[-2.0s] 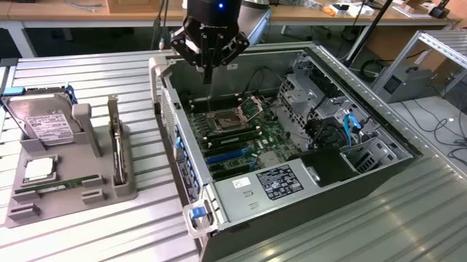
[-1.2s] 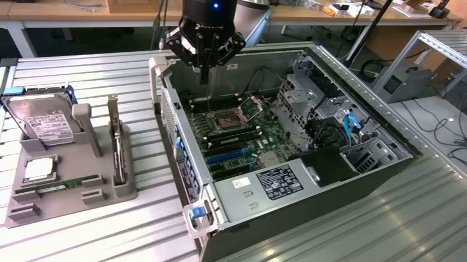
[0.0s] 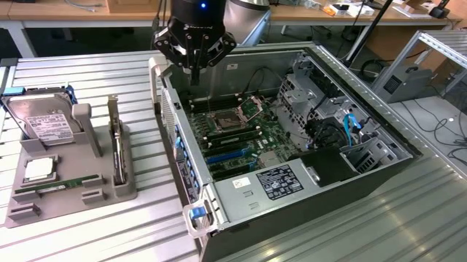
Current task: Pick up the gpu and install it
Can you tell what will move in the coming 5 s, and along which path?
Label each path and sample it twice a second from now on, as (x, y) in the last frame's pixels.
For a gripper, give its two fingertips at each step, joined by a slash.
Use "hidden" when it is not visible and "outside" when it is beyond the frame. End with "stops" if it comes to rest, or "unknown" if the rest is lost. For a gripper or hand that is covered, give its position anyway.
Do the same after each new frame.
gripper: (194, 82)/(194, 82) (191, 82)/(191, 82) (188, 83)/(188, 83) (184, 83)/(184, 83) (180, 84)/(179, 84) (175, 84)/(175, 84) (172, 84)/(172, 84) (169, 85)/(168, 85) (164, 85)/(164, 85) (160, 86)/(159, 86) (156, 86)/(155, 86)

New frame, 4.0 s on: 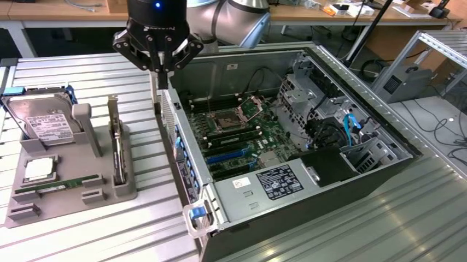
gripper: (164, 85)/(164, 85) (160, 86)/(159, 86) (156, 86)/(155, 86) (151, 87)/(151, 87) (147, 87)/(147, 87) (144, 88)/(144, 88) (139, 88)/(139, 88) (136, 89)/(135, 89) (131, 89)/(131, 89) (126, 90)/(126, 90) (121, 90)/(120, 90)

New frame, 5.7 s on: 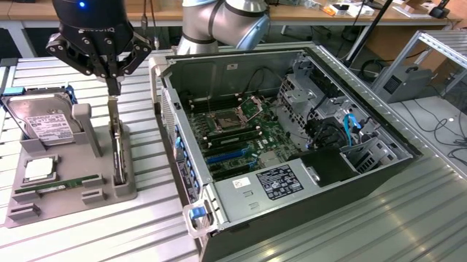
gripper: (115, 91)/(115, 91) (111, 92)/(110, 92) (107, 92)/(107, 92) (102, 93)/(102, 93) (96, 93)/(96, 93) (92, 94)/(91, 94) (86, 95)/(85, 95) (80, 95)/(80, 95) (82, 95)/(82, 95) (91, 95)/(91, 95) (101, 95)/(100, 95)

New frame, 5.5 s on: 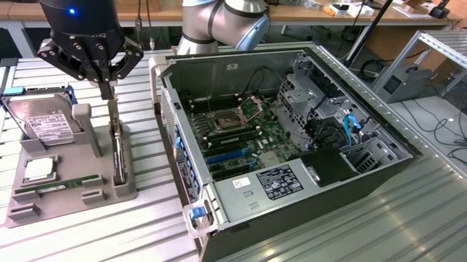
gripper: (109, 95)/(108, 95) (111, 95)/(110, 95) (111, 95)/(110, 95) (111, 95)/(110, 95) (117, 95)/(103, 95) (123, 94)/(97, 95) (123, 95)/(97, 96) stops

